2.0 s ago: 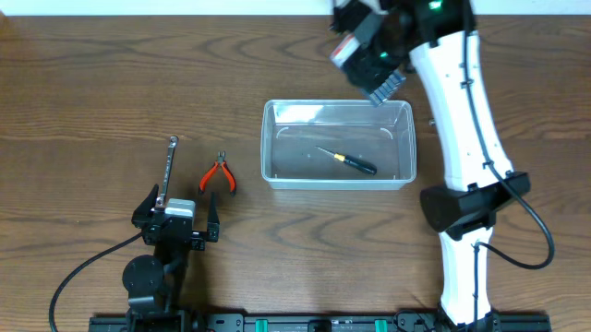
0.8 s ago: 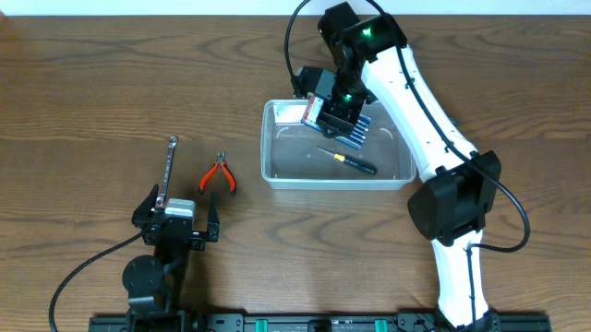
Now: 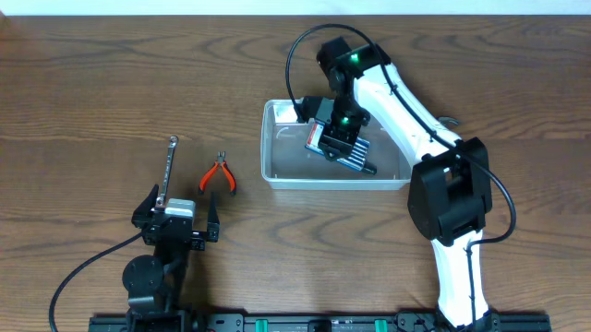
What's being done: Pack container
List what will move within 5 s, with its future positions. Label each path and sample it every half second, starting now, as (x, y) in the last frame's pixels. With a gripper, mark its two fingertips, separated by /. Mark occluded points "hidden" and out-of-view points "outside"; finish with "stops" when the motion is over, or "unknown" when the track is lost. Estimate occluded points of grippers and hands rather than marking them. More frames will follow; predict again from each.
blue precision screwdriver set: (338, 145) (342, 152) (354, 148) (354, 148) (355, 147) stops
robot's right gripper: (329, 159)/(338, 136) (334, 164)/(343, 141) (345, 160)/(354, 138) (344, 160)/(354, 138) (344, 162)/(355, 138) (342, 167)/(357, 136) (339, 133)/(357, 98) (415, 70)/(460, 32) (504, 77)/(562, 64) (468, 105)/(511, 89) (447, 120)/(489, 111)

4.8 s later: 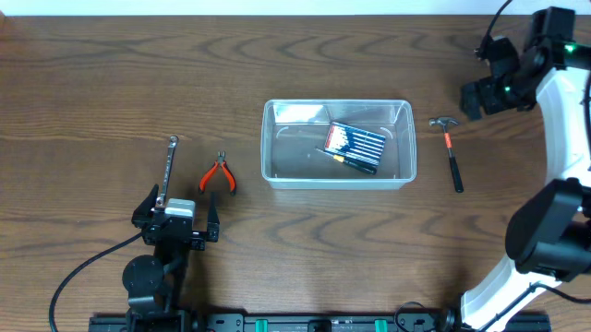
robot's right gripper: (460, 108)/(502, 95) (437, 127)/(477, 120) (437, 129)/(476, 123) (438, 131)/(478, 124) (436, 134)/(476, 129) (435, 133)/(475, 127) (432, 139)/(470, 134) (429, 141)/(467, 136) (422, 141)/(460, 134) (428, 141)/(455, 135) (434, 140)/(452, 136)

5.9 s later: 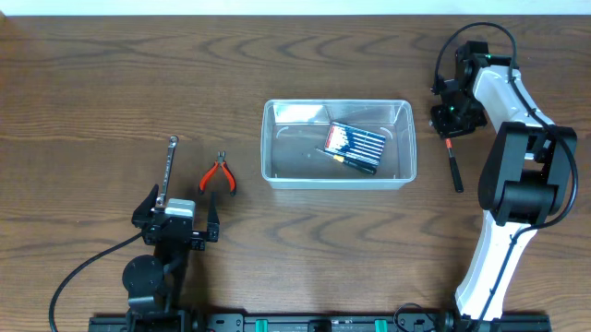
small claw hammer: (450, 151) (452, 151) (461, 132) (479, 84) (407, 81) (356, 97) (336, 122) (336, 130) (335, 135) (336, 144) (336, 151)
robot's right gripper: (443, 137)/(447, 136) (445, 137)/(445, 137) (454, 114)/(455, 114) (470, 61)/(470, 61) (389, 56)/(389, 56) (320, 87)/(320, 87) (314, 118)/(314, 118) (312, 126)/(312, 126) (314, 139)/(314, 139) (313, 139)/(313, 139) (318, 155)/(318, 155)

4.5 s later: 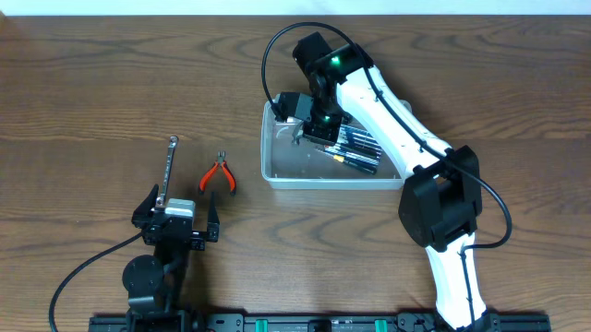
small claw hammer: (336, 144) (336, 151) (336, 156) (335, 157) (333, 157) (331, 160) (329, 164) stops
robot's right gripper: (313, 139)/(313, 139) (318, 155)/(318, 155) (316, 153)/(316, 153) (315, 153)/(315, 153) (313, 156)/(314, 155) (312, 160)/(314, 151) (305, 159)/(317, 126) (369, 65)/(410, 35) (481, 51)/(537, 48) (501, 69)/(553, 72) (485, 92)/(532, 96)

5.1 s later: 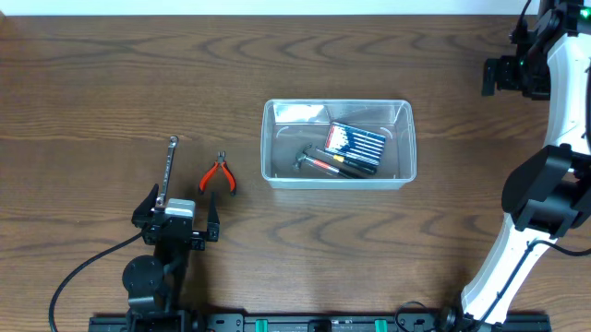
robot's left gripper: (160, 185)/(211, 193) (168, 193)/(216, 197) (155, 141)/(208, 147) (160, 157)/(208, 156) (170, 164)/(212, 168) (169, 146)/(211, 153) (170, 143)/(210, 154) (177, 154)/(215, 164) (184, 157)/(221, 168) (184, 155)/(221, 170) (183, 162)/(219, 177)

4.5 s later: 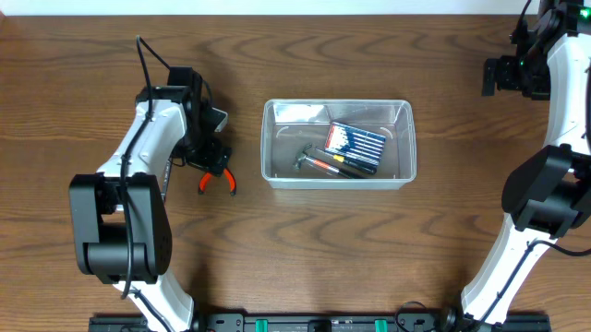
robot's left gripper: (184, 155)/(221, 170) (183, 162)/(219, 177) (186, 158)/(222, 172) (187, 158)/(222, 171) (189, 163)/(223, 176) (189, 164)/(224, 177) (193, 164)/(220, 175) (198, 166)/(215, 173) (203, 168)/(211, 171) stops

